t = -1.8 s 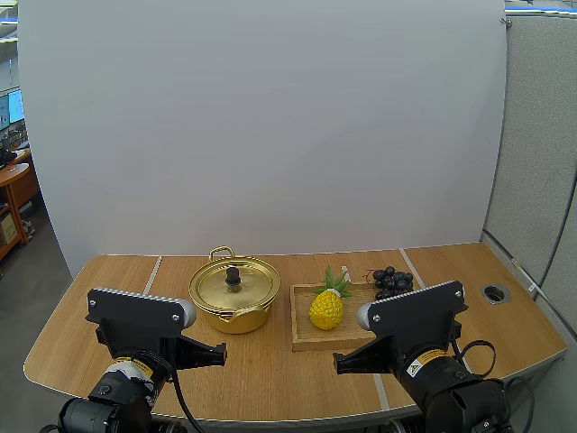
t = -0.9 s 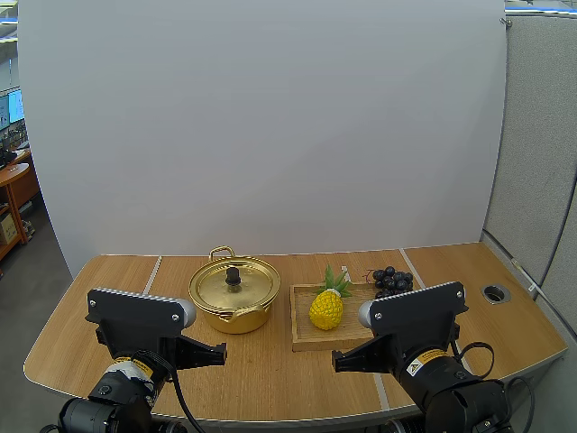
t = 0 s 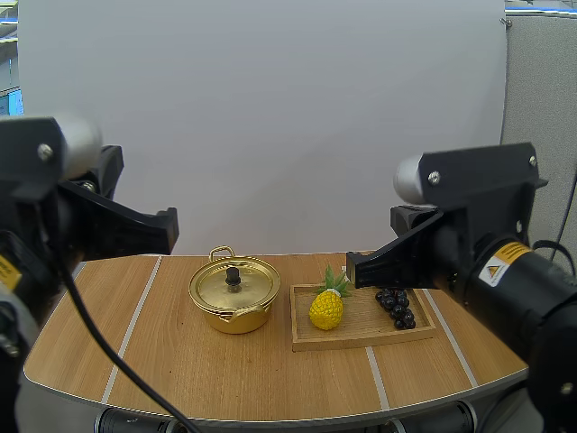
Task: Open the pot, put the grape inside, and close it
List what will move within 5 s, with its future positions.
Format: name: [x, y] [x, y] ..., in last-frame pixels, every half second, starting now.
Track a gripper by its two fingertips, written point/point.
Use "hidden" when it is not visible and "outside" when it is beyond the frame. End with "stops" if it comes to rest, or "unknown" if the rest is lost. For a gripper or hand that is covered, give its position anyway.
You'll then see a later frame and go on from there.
left gripper: [111, 147]/[119, 148] [141, 168]/[148, 169] [172, 188]/[178, 190] [191, 219]/[198, 220] [203, 243]/[215, 244] [214, 249]/[233, 251] [220, 255]/[241, 259] [223, 262]/[243, 269] [224, 272]/[246, 281] [226, 276]/[244, 284] [227, 273]/[239, 279]
right gripper: [391, 210]/[398, 208] [393, 218]/[400, 217] [394, 226]/[402, 226] [389, 238]/[408, 237] [380, 244]/[418, 242] [371, 236]/[429, 233] [367, 233]/[433, 229] stops

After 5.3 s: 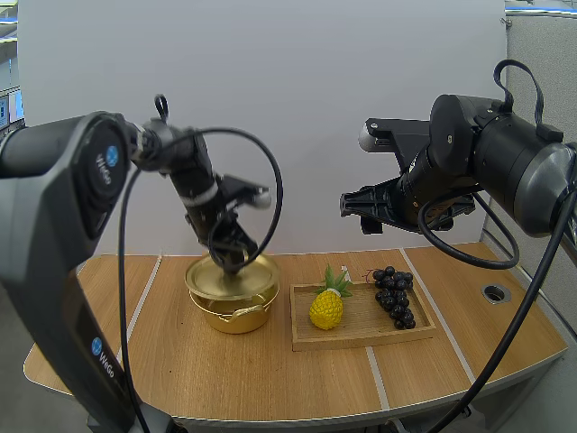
gold pot lid with black knob: [232, 274] [220, 137] hidden hidden hidden hidden hidden hidden hidden hidden hidden
bunch of dark grapes: [395, 296] [395, 296] [395, 296] [395, 296] [395, 296] [395, 296] [395, 296] [395, 296] [395, 295] [394, 284] [378, 223]
left gripper: [225, 268]/[237, 273] [212, 126]/[224, 130] outside outside outside outside outside outside outside outside outside
right gripper: [367, 233]/[433, 229] [367, 233]/[433, 229] [373, 245]/[431, 242] [381, 260]/[428, 257] [389, 270]/[429, 268] [382, 283]/[418, 279] [378, 302]/[412, 298] [377, 309]/[408, 305] [381, 304]/[403, 302] [380, 289]/[403, 286] [362, 221]/[387, 216]

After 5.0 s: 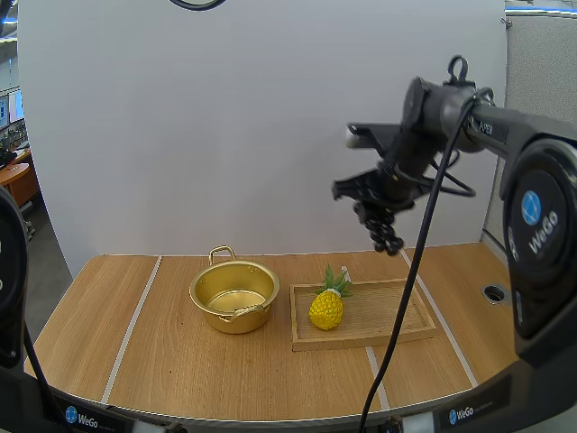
bunch of dark grapes: [378, 223] [290, 204] [244, 239] [241, 258] [238, 277] [236, 288] [234, 292] stops
right gripper: [362, 221]/[387, 216] [272, 204]/[299, 198] [226, 243]/[249, 236] [224, 264]/[247, 259] [223, 286]/[244, 281] [222, 299]/[243, 294] [221, 305]/[246, 299] [216, 296]/[254, 289] [213, 257]/[248, 248] [215, 204]/[256, 195] [249, 186]/[300, 174]

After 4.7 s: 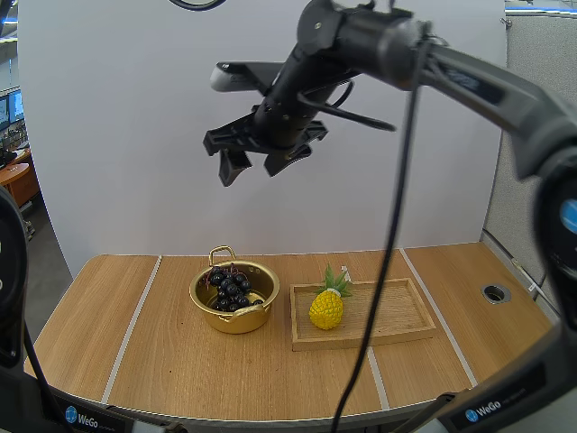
gold pot lid with black knob: hidden hidden hidden hidden hidden hidden [174, 31] [192, 110] [210, 188] [223, 239] [230, 264]
left gripper: outside outside outside outside outside outside outside outside [211, 208]/[224, 214] [217, 229]/[229, 235] [224, 256]/[237, 261]
right gripper: [225, 186]/[270, 176] [265, 187]/[319, 173] [312, 215]/[355, 214] [349, 238]/[375, 242] [360, 252]/[371, 253] [360, 265]/[369, 264] [362, 272]/[371, 272] stops

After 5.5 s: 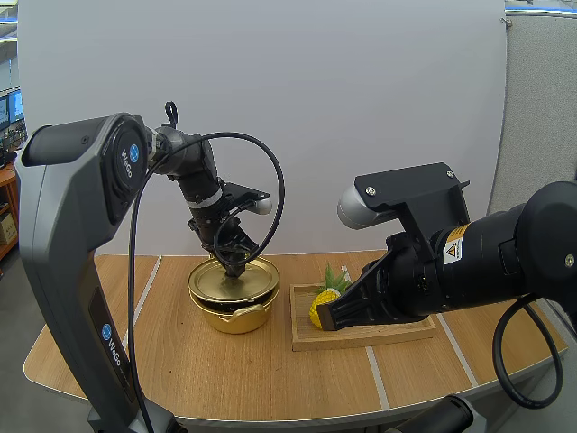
left gripper: [228, 271]/[240, 275] [229, 278]/[241, 282] [221, 273]/[248, 291] [216, 218]/[244, 235] [208, 163]/[236, 176] [162, 110]/[184, 117] [129, 63]/[142, 68] [108, 93]/[118, 98] [105, 153]/[115, 156] [134, 209]/[142, 211] [155, 248]/[162, 250]
right gripper: [362, 272]/[371, 272] [362, 272]/[371, 272] [362, 272]/[371, 272] [362, 272]/[371, 272] [362, 272]/[371, 272] [363, 272]/[371, 272] [359, 281]/[367, 279] [370, 272]/[377, 270] [387, 221]/[394, 219] [382, 224]/[391, 222] [373, 263]/[382, 261]

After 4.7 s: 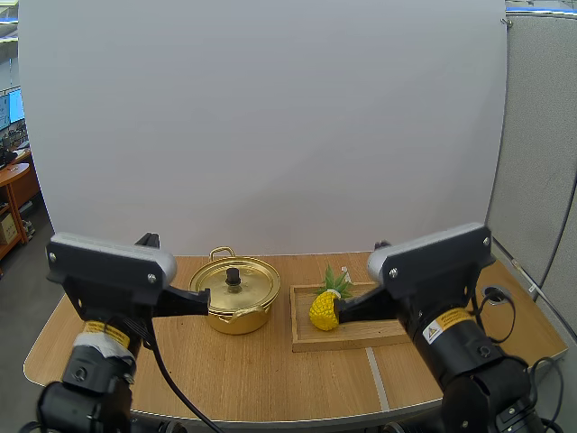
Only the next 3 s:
left gripper: [149, 234]/[157, 235] [159, 257]/[166, 259] [163, 288]/[170, 289] [162, 300]/[168, 301] stops
right gripper: [376, 244]/[385, 242] [371, 276]/[380, 274] [376, 303]/[382, 302] [380, 306]/[386, 305] stops

